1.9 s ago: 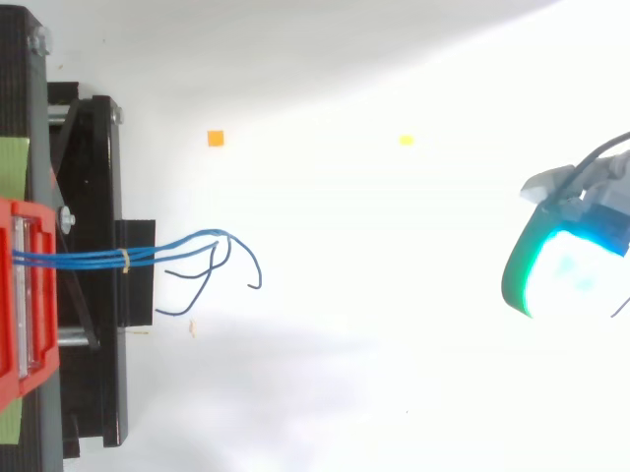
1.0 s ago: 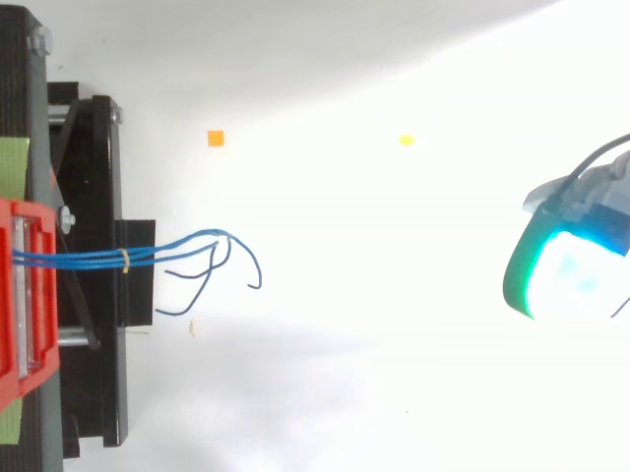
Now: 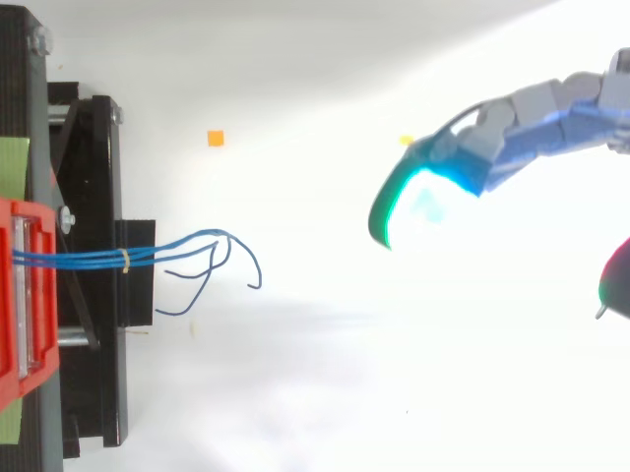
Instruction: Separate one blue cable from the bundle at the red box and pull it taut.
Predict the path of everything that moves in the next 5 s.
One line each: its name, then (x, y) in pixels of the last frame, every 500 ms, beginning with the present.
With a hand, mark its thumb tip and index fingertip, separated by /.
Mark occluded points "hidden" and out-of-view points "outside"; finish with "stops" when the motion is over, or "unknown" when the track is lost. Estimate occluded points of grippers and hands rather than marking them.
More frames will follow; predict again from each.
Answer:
five-fingered robot hand: (602, 280)/(398, 240) (579, 138)/(384, 79) (422, 175)/(317, 99) (419, 207)/(305, 120) (374, 222)/(269, 147) (337, 231)/(237, 166) (328, 234)/(230, 170) (300, 238)/(208, 183) (271, 242)/(186, 196) (245, 248)/(168, 210) (223, 257)/(154, 226)

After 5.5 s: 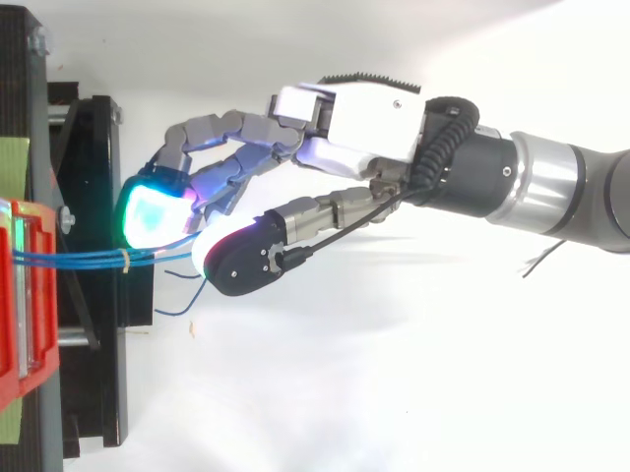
blue cable: (154, 250) (154, 250) (154, 250) (154, 250) (154, 250) (154, 249) (154, 249) (155, 253) (156, 261) (156, 264) (158, 266)
blue cable bundle with yellow tie: (144, 263) (144, 263) (144, 263) (144, 263) (144, 263) (143, 262) (143, 262) (144, 265) (147, 272) (148, 274) (149, 277)
five-fingered robot hand: (201, 265)/(141, 242) (184, 283)/(128, 263) (170, 293)/(118, 276) (163, 290)/(113, 276) (156, 286)/(107, 276) (152, 281)/(106, 277) (150, 275)/(106, 279) (159, 289)/(108, 282) (151, 283)/(114, 293) (164, 307)/(115, 295) (163, 308)/(120, 299)

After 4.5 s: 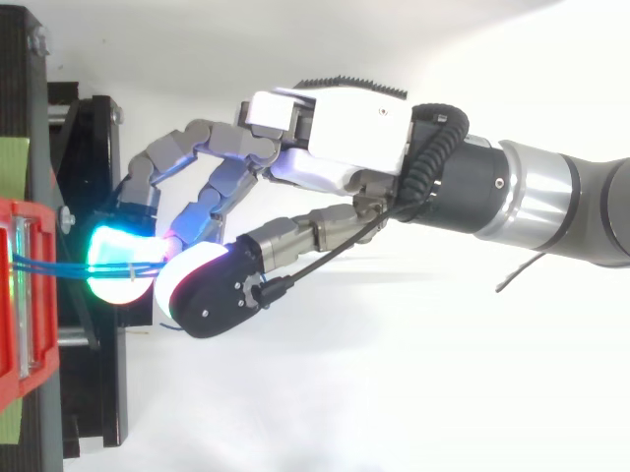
blue cable: (156, 264) (158, 266) (159, 269) (162, 274) (162, 282) (163, 284) (165, 284) (172, 280) (170, 280) stops
blue cable bundle with yellow tie: (148, 274) (149, 277) (151, 281) (154, 286) (155, 290) (155, 292) (159, 294) (165, 313) (164, 311) (163, 310) (164, 315)
five-fingered robot hand: (164, 307)/(115, 295) (163, 308)/(120, 299) (161, 309)/(124, 303) (170, 328)/(128, 306) (180, 340)/(129, 308) (170, 313)/(129, 311) (167, 325)/(134, 311) (181, 348)/(135, 308) (180, 343)/(134, 310) (178, 338)/(134, 312) (170, 331)/(140, 312)

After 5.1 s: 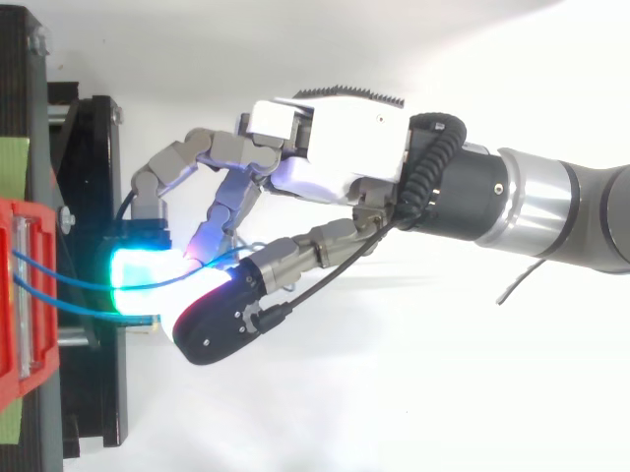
blue cable: (167, 282) (177, 286) (169, 288) (168, 289) (169, 289) (167, 290) (164, 292) (160, 294) (161, 296) (158, 300) (159, 312)
blue cable bundle with yellow tie: (164, 317) (169, 326) (162, 324) (158, 333) (139, 356) (139, 361) (143, 359) (136, 362) stops
five-fingered robot hand: (169, 332)/(142, 313) (180, 353)/(144, 320) (177, 339)/(139, 318) (177, 344)/(139, 321) (188, 360)/(142, 322) (183, 334)/(143, 323) (167, 297)/(142, 323) (156, 292)/(139, 324) (163, 300)/(128, 324) (158, 311)/(127, 327) (161, 326)/(133, 340)

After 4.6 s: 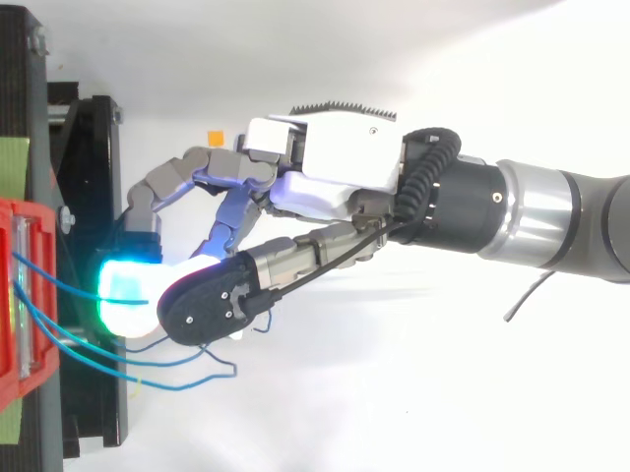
blue cable: (157, 301) (159, 315) (161, 328) (163, 341) (167, 350) (172, 354) (187, 357) (180, 383) (180, 406) (188, 395) (206, 363)
blue cable bundle with yellow tie: (135, 363) (133, 363) (131, 364) (129, 365) (127, 369) (126, 372) (124, 368) (122, 369) (123, 373) (124, 377) (125, 381)
five-fingered robot hand: (156, 314)/(127, 328) (162, 329)/(135, 342) (169, 344)/(142, 357) (175, 359)/(149, 370) (178, 370)/(153, 381) (178, 375)/(153, 386) (177, 381)/(152, 393) (181, 416)/(154, 425) (192, 448)/(164, 453) (214, 437)/(188, 443) (265, 410)/(236, 418)

